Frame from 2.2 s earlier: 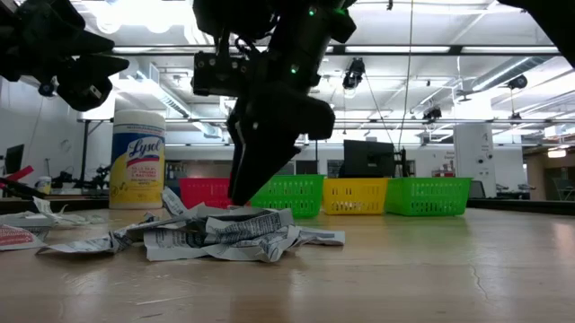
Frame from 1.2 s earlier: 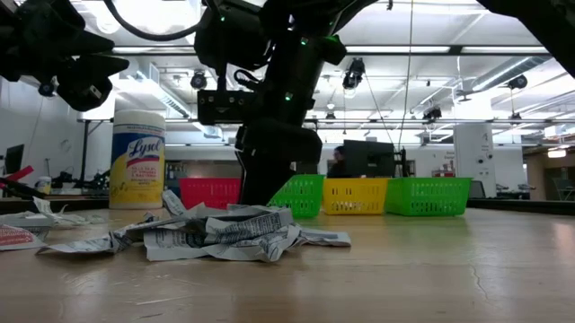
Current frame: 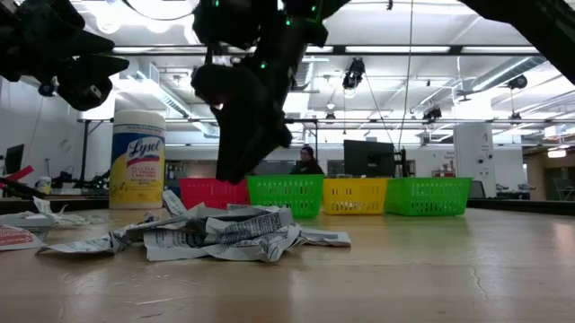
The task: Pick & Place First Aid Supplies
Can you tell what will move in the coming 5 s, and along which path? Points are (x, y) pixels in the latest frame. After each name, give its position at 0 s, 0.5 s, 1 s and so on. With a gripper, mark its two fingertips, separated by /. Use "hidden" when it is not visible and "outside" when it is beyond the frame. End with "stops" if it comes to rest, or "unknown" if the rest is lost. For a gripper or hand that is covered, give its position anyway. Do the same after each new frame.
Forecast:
robot's right gripper: (219, 177)/(229, 181) (220, 199)/(235, 204) (225, 221)/(239, 224) (223, 202)/(236, 206) (232, 200)/(247, 204) (224, 202)/(244, 207) (227, 229)/(246, 232) (224, 221)/(240, 224) (231, 215)/(243, 217) (246, 217)/(257, 218) (255, 242)/(266, 242)

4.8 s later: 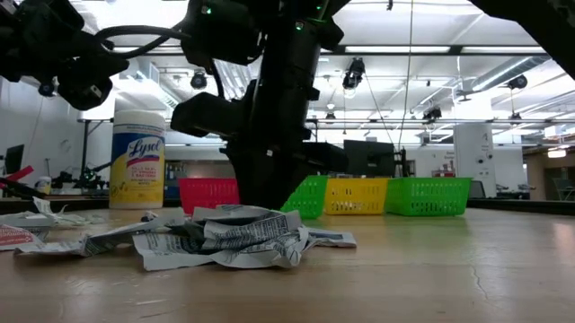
small paper scrap: hidden hidden hidden hidden (222, 108) (274, 108) (300, 113) (312, 119) (319, 124) (324, 126) (340, 127)
robot's left gripper: (123, 70)/(111, 56) (123, 70)/(111, 56) (123, 70)/(111, 56) (123, 70)/(111, 56) (123, 70)/(111, 56) (123, 70)/(111, 56) (127, 73)/(117, 60) (129, 74)/(121, 62) (132, 77)/(125, 65) (134, 78)/(129, 66) (136, 80)/(132, 69)
robot's right gripper: (248, 230)/(260, 231) (266, 255)/(270, 255) (248, 229)/(248, 229) (202, 145)/(202, 145) (229, 103)/(229, 103) (280, 102)/(280, 102) (311, 106)/(311, 106) (318, 111)/(318, 111) (318, 118)/(318, 118) (321, 123)/(321, 123) (338, 123)/(338, 123)

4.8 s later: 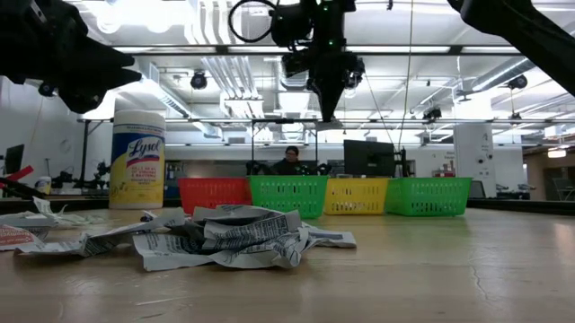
small paper scrap: (329, 125) (356, 131) (353, 145) (351, 161) (346, 171) (343, 180) (343, 184) hidden hidden hidden hidden
robot's right gripper: (326, 122)/(326, 122) (352, 127)/(352, 127) (357, 144)/(357, 144) (346, 157)/(346, 157) (340, 169)/(340, 169) (338, 176)/(338, 176) (341, 182)/(341, 182) (341, 184)/(340, 183) (339, 160)/(336, 159) (335, 118)/(331, 121) (317, 84)/(309, 91)

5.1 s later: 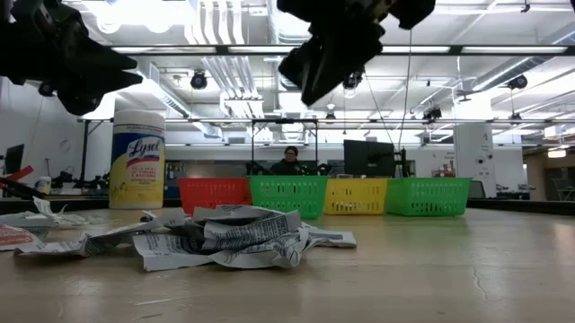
torn printed paper piece: (243, 212) (243, 212) (254, 210) (268, 208) (291, 222) (301, 203) (322, 128) (346, 70) (335, 70) (327, 101) (342, 130)
robot's left gripper: (136, 81)/(133, 70) (130, 81)/(122, 69) (125, 79)/(116, 68) (122, 82)/(112, 71) stops
robot's right gripper: (315, 94)/(306, 101) (274, 147)/(265, 154) (266, 195)/(259, 199) (289, 231)/(283, 231) (290, 235)/(287, 234) (294, 198)/(294, 198) (313, 132)/(313, 132) (344, 64)/(344, 64) (330, 67)/(330, 67) (321, 97)/(321, 97) (343, 134)/(343, 134)

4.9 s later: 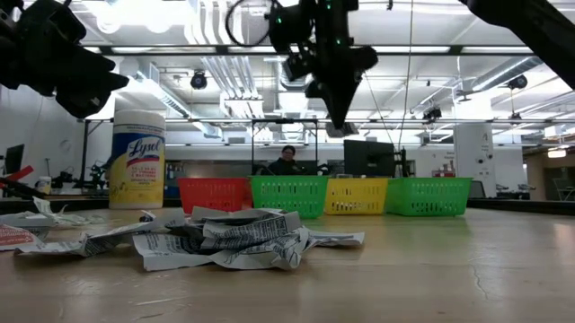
robot's left gripper: (121, 86)/(111, 75) (121, 87)/(111, 75) (122, 88)/(112, 75) (122, 88)/(112, 75) (122, 88)/(112, 75) (122, 88)/(112, 75) (122, 88)/(112, 75) (122, 88)/(112, 75) (118, 86)/(107, 73) (110, 78)/(96, 65) (107, 76)/(91, 63)
robot's right gripper: (338, 128)/(338, 128) (348, 162)/(348, 162) (347, 185)/(347, 185) (344, 188)/(344, 188) (346, 182)/(342, 182) (332, 130)/(328, 133) (324, 92)/(319, 97) (316, 69)/(317, 78) (272, 44)/(281, 58) (257, 86)/(267, 97) (278, 140)/(289, 149)

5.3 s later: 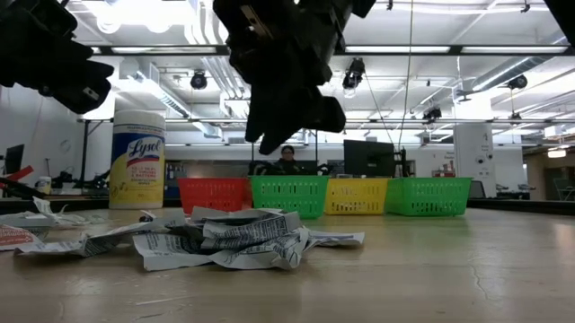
flat grey paper scrap: hidden hidden hidden hidden hidden hidden hidden (277, 215) (304, 230) (345, 227) (380, 221)
robot's left gripper: (106, 77)/(90, 64) (100, 79)/(82, 65) (98, 79)/(79, 66) stops
robot's right gripper: (250, 139)/(261, 150) (247, 166)/(261, 179) (249, 180)/(262, 190) (281, 214)/(292, 221) (295, 229)/(304, 233) (293, 226)/(300, 228) (260, 192)/(267, 197) (270, 208)/(276, 213) (294, 229)/(300, 233) (362, 236)/(363, 235) (383, 209)/(383, 208)

